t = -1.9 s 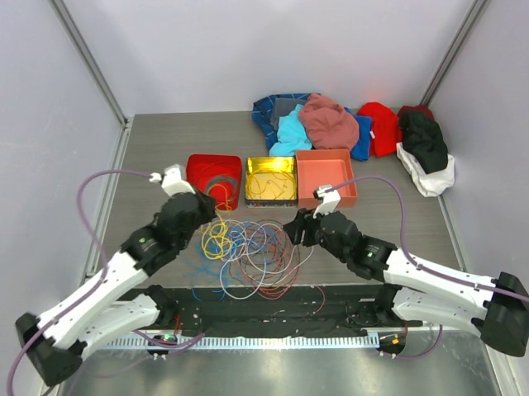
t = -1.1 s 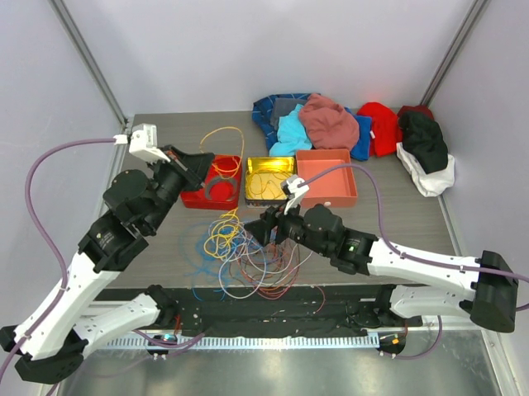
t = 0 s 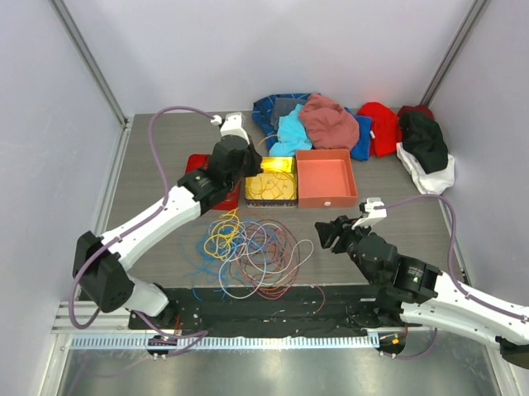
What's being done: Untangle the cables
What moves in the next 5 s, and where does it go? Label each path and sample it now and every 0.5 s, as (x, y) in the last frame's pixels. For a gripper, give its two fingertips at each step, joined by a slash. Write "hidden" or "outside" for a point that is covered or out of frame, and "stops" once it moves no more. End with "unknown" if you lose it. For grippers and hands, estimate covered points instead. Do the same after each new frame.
thin yellow cable: (269, 170) (271, 177) (271, 183) stops
thick yellow cable: (222, 236) (222, 236) (222, 236) (222, 236) (222, 236) (222, 236) (218, 226) (210, 204) (197, 185) (244, 172) (262, 170)
robot's left gripper: (259, 156)/(259, 156) (262, 157)/(262, 157) (258, 173)/(270, 171) (219, 162)/(242, 155) (214, 219)/(232, 213) (223, 221)/(240, 213) (231, 212)/(231, 212) (203, 178)/(204, 178) (205, 142)/(205, 142) (253, 141)/(253, 141) (276, 132)/(276, 132)
robot's right gripper: (316, 224)/(330, 222) (314, 233)/(328, 231) (314, 233)/(328, 231) (314, 233)/(328, 231) (309, 237)/(323, 235) (307, 238)/(321, 236) (307, 239)/(321, 237) (295, 241)/(309, 239) (269, 225)/(281, 220) (298, 224)/(310, 220) (312, 231)/(324, 228)

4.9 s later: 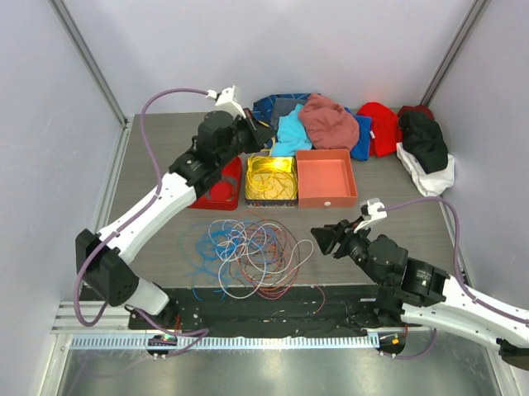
thick yellow cable: (261, 167) (266, 183) stops
robot's left gripper: (273, 130)/(273, 130) (284, 156)/(284, 156) (277, 175)/(280, 174) (252, 155)/(279, 149) (212, 220)/(238, 214) (220, 239)/(244, 234) (232, 247)/(257, 247) (237, 241)/(254, 241) (212, 222)/(212, 222) (201, 233)/(205, 232) (202, 239)/(213, 237)
robot's right gripper: (311, 229)/(324, 226) (312, 232)/(325, 229) (312, 233)/(325, 230) (313, 234)/(326, 231) (308, 237)/(322, 234) (283, 240)/(296, 236) (285, 238)/(299, 235) (295, 235)/(309, 234) (297, 230)/(311, 229) (298, 236)/(313, 235) (300, 226)/(306, 225)

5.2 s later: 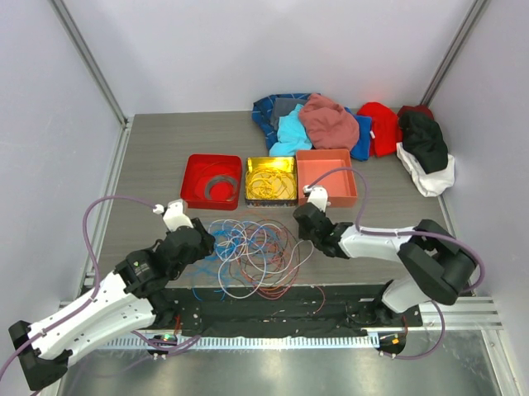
thin pink cable: (283, 270) (293, 246) (310, 211) (341, 160) (352, 143) (343, 152) (339, 162) (333, 175) (320, 171) (307, 164) (304, 147)
robot's left gripper: (203, 240)/(213, 237) (203, 239)/(222, 235) (226, 223)/(249, 220) (244, 221)/(262, 225) (266, 225)/(283, 234) (297, 229)/(317, 245) (301, 218)/(307, 220) (283, 167)/(283, 167) (232, 123)/(232, 123) (271, 137)/(271, 137) (297, 120)/(298, 120)
robot's right gripper: (304, 225)/(304, 225) (327, 149)/(327, 149) (339, 141)/(339, 141) (405, 98)/(405, 98) (382, 92)/(382, 92) (370, 112)/(370, 112) (383, 118)/(383, 118) (378, 152)/(378, 152) (362, 160)/(362, 160) (337, 167)/(337, 167) (307, 139)/(307, 139)

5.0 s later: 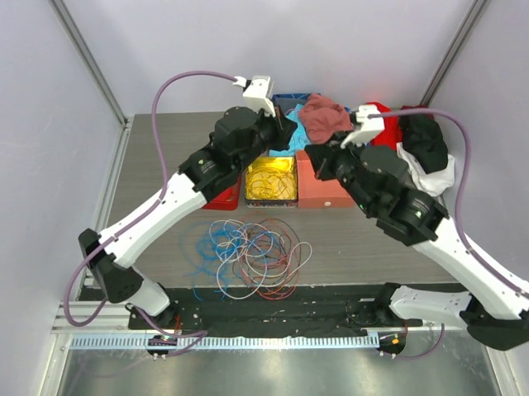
thin pink cable: (303, 152) (311, 111) (321, 117) (323, 152) (323, 168) (322, 174) stops
robot's left gripper: (296, 123)/(296, 123) (308, 84)/(308, 84) (316, 95)/(317, 95) (326, 120)/(327, 120) (327, 143)/(328, 143) (317, 168)/(317, 168) (323, 167)/(323, 167) (307, 177)/(331, 179) (270, 162)/(300, 164) (234, 236)/(261, 239) (226, 241)/(252, 239)
robot's right gripper: (310, 145)/(310, 145) (330, 79)/(330, 79) (327, 92)/(327, 92) (328, 136)/(328, 136) (334, 164)/(334, 164) (335, 178)/(335, 178) (325, 164)/(345, 169) (335, 161)/(355, 167) (329, 190)/(346, 193) (287, 234)/(301, 231) (282, 249)/(297, 246)

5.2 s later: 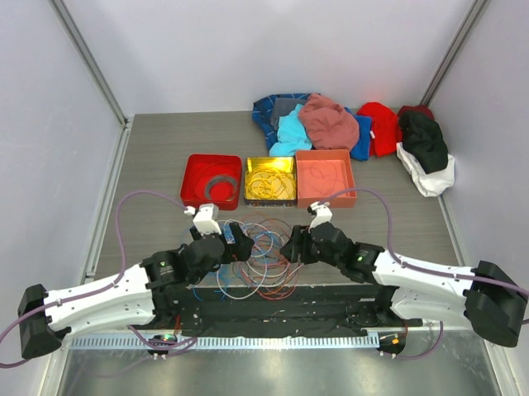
thin pink cable: (269, 263) (269, 263) (269, 263) (269, 263) (271, 261) (279, 249) (307, 189) (335, 123) (371, 71) (363, 75) (340, 98)
robot's left gripper: (225, 241)/(252, 240) (225, 242)/(252, 240) (225, 243)/(251, 241) (223, 245)/(249, 244) (222, 247)/(247, 245) (218, 248)/(243, 245) (217, 248)/(240, 244) (216, 248)/(238, 245) (222, 250)/(244, 248) (226, 251)/(248, 250) (226, 253)/(247, 252)
robot's right gripper: (281, 251)/(296, 249) (273, 256)/(287, 255) (276, 252)/(290, 247) (280, 268)/(293, 256) (281, 268)/(291, 258) (286, 225)/(286, 225) (314, 155)/(314, 155) (345, 91)/(345, 91) (382, 39)/(382, 39) (389, 10)/(389, 10) (346, 57)/(346, 57)

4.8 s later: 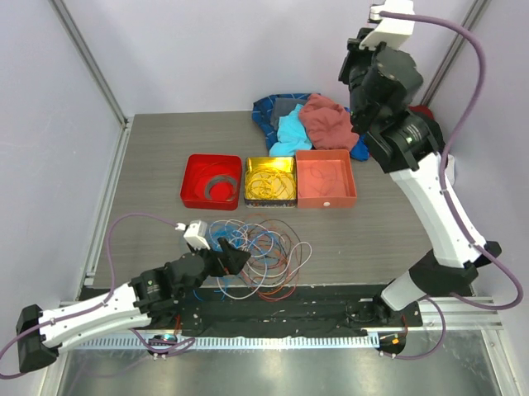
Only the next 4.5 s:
thin pink cable: (348, 91) (330, 108) (332, 106) (326, 148) (323, 171) (323, 176) stops
robot's left gripper: (227, 253)/(249, 252) (225, 254)/(246, 253) (225, 255)/(247, 255) (223, 255)/(245, 254) (223, 256)/(245, 256) (222, 256)/(244, 255) (215, 254)/(239, 253) (212, 252)/(236, 249) (215, 255)/(241, 253) (219, 255)/(244, 253)
robot's right gripper: (356, 43)/(356, 43) (339, 69)/(339, 69) (343, 55)/(343, 55) (331, 109)/(331, 109) (330, 161)/(330, 161) (311, 173)/(326, 175) (295, 179)/(311, 178) (280, 243)/(292, 239) (282, 269)/(292, 264) (291, 262)/(302, 259)

